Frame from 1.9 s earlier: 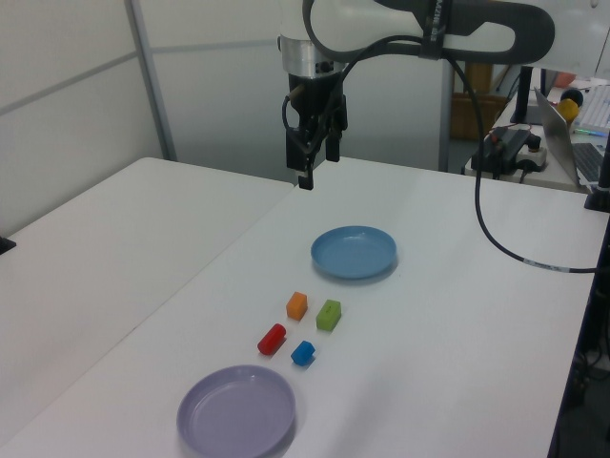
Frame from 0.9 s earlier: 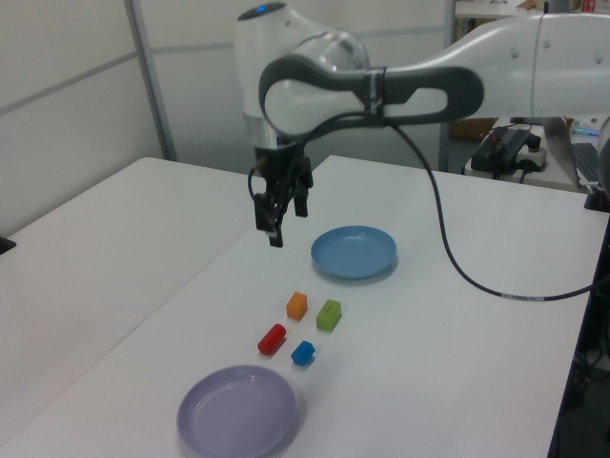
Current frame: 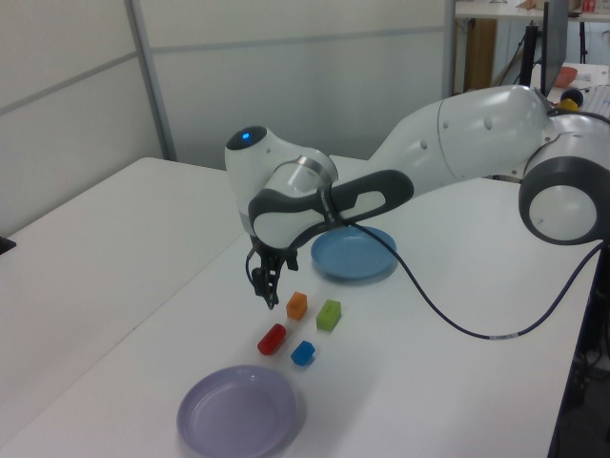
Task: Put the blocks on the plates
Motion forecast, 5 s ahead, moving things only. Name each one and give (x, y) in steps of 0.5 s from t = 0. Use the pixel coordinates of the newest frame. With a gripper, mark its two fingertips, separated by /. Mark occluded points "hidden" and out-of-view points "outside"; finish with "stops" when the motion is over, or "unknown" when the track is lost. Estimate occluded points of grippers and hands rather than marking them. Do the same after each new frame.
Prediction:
orange block: (296, 305) (296, 305) (296, 305) (287, 287) (313, 247) (324, 248) (326, 253) (326, 255) hidden hidden (326, 255)
gripper: (294, 270)/(275, 301) (299, 282)/(284, 314) (303, 292)/(291, 317) (294, 287)/(285, 306) (317, 231)/(305, 246) (328, 243)/(316, 258) (326, 234)/(312, 253) (325, 218)/(306, 244) (334, 263)/(319, 294) (342, 293)/(329, 325) (337, 306)/(327, 332)

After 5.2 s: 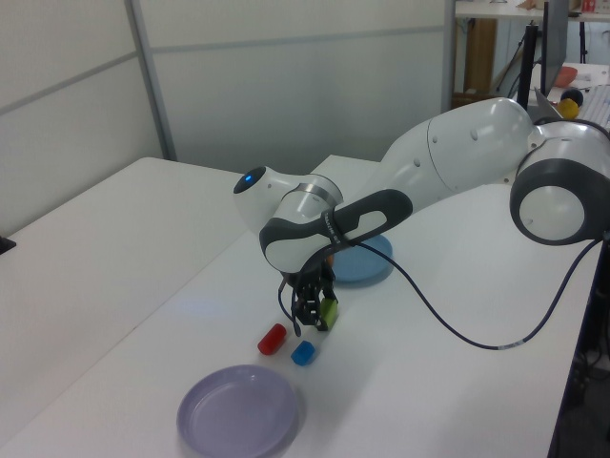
green block: (326, 314) (323, 266) (343, 248) (338, 261) (337, 263) (337, 263) (337, 263) hidden (337, 263) hidden hidden
red cylinder block: (272, 339) (272, 339) (272, 339) (272, 339) (272, 339) (272, 339) (272, 339) (271, 336) (260, 335) (232, 354) (250, 391)
gripper: (334, 305)/(325, 328) (330, 262)/(318, 282) (351, 242)/(339, 261) (353, 241)/(337, 267) (318, 245)/(301, 271) (285, 281)/(264, 311) (281, 312)/(260, 345) (286, 331)/(272, 357) (273, 330)/(259, 354) (244, 351)/(229, 377) (253, 362)/(231, 402)

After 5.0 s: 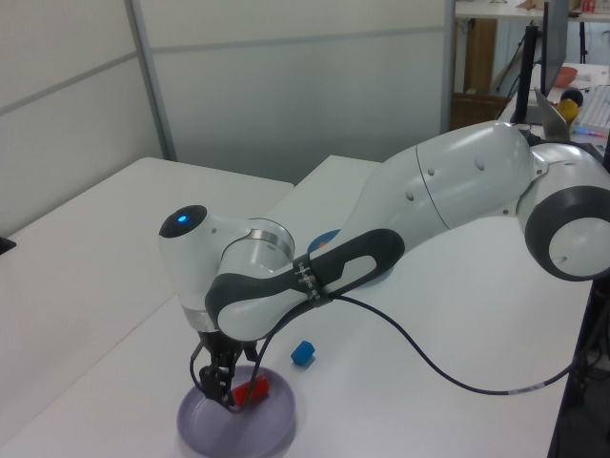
red cylinder block: (250, 391) (259, 402) (263, 407) (266, 411) (266, 411) (264, 408) (263, 405) stops
blue block: (303, 353) (303, 353) (303, 353) (303, 352) (300, 347) (269, 340) (249, 368) (252, 381) stops
gripper: (253, 362)/(231, 402) (294, 327)/(276, 367) (315, 320)/(299, 359) (311, 334)/(300, 362) (307, 338)/(300, 355) (267, 331)/(258, 348) (254, 358)/(245, 375) (255, 348)/(239, 379) (259, 277)/(237, 313) (307, 223)/(289, 258) (334, 190)/(312, 221)

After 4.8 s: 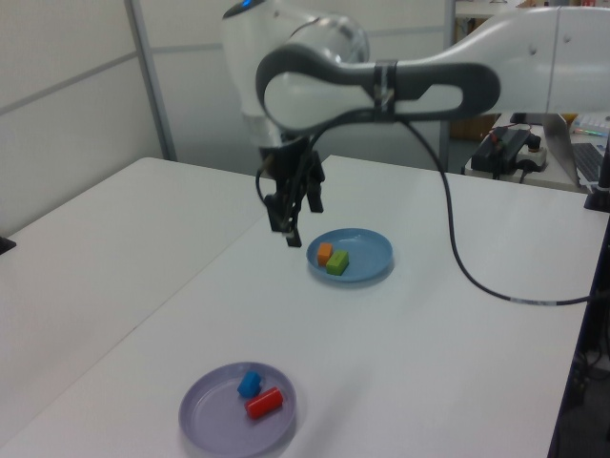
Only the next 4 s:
gripper: (317, 213)/(297, 244) (345, 166)/(322, 196) (364, 160)/(342, 189) (371, 162)/(347, 191) (368, 167)/(342, 196) (364, 172)/(339, 200) (364, 173)/(338, 201) (363, 171)/(337, 199) (368, 162)/(330, 187)

